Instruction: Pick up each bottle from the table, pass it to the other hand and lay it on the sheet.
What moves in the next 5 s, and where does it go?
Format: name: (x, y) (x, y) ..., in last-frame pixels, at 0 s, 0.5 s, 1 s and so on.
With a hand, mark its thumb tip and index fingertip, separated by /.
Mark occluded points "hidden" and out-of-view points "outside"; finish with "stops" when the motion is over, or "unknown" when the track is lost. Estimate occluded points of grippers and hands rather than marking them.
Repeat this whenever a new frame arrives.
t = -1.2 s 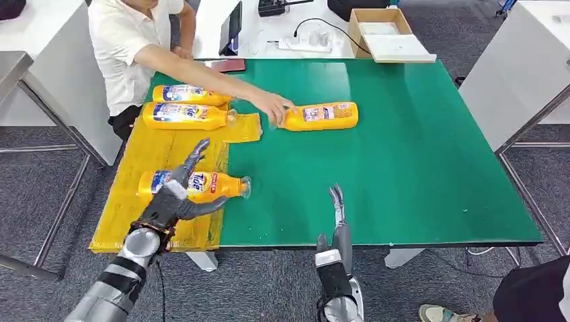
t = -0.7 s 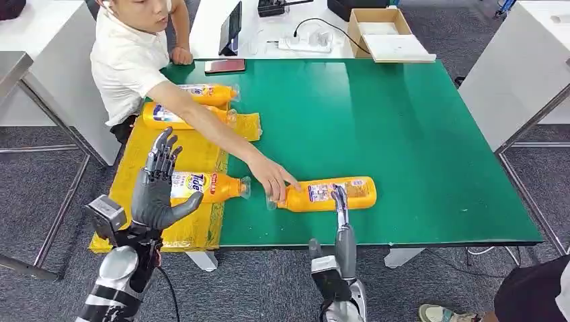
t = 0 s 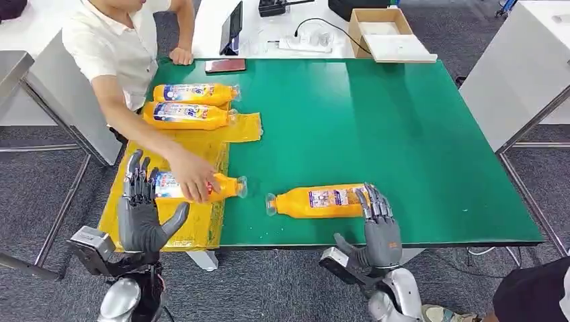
orange detergent bottle: (322, 201) (322, 201) (322, 200) (321, 197) (321, 193) (303, 196) (303, 186) (297, 183) (279, 181) (246, 191) (219, 204)
orange detergent bottle: (190, 186) (185, 150) (183, 143) stops
left robot hand: (187, 205)/(157, 169) (188, 202)/(156, 167) (196, 197)/(165, 164) (206, 196)/(175, 166) (211, 197)/(181, 167) (207, 193)/(177, 169) (217, 201)/(194, 181) (238, 218)/(218, 189) (263, 238)/(245, 199) (268, 239)/(248, 197) (258, 227)/(239, 186)
right robot hand: (337, 235)/(358, 189) (337, 227)/(352, 183) (328, 222)/(341, 178) (322, 215)/(335, 173) (325, 209)/(335, 175) (318, 216)/(320, 183) (310, 212)/(325, 171) (302, 209)/(320, 167) (284, 208)/(300, 165) (259, 217)/(268, 173) (241, 233)/(242, 185)
human hand on the left: (219, 189)/(207, 200) (212, 151)/(201, 163) (200, 78)/(202, 95) (190, 50)/(196, 60) (190, 44)/(198, 53) stops

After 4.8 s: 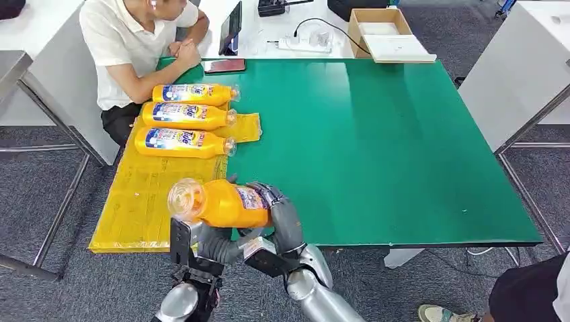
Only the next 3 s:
orange detergent bottle: (224, 204) (213, 204) (199, 204) (187, 197) (194, 187) (199, 183) (202, 186)
left robot hand: (263, 230)/(242, 187) (252, 223)/(234, 186) (239, 216)/(223, 184) (213, 210)/(199, 174) (193, 203)/(189, 165) (195, 196)/(200, 164) (203, 197)/(207, 163)
right robot hand: (242, 231)/(248, 184) (240, 235)/(233, 185) (230, 245)/(227, 190) (229, 259)/(241, 200) (254, 258)/(254, 205) (261, 255)/(255, 204) (264, 253)/(260, 204)

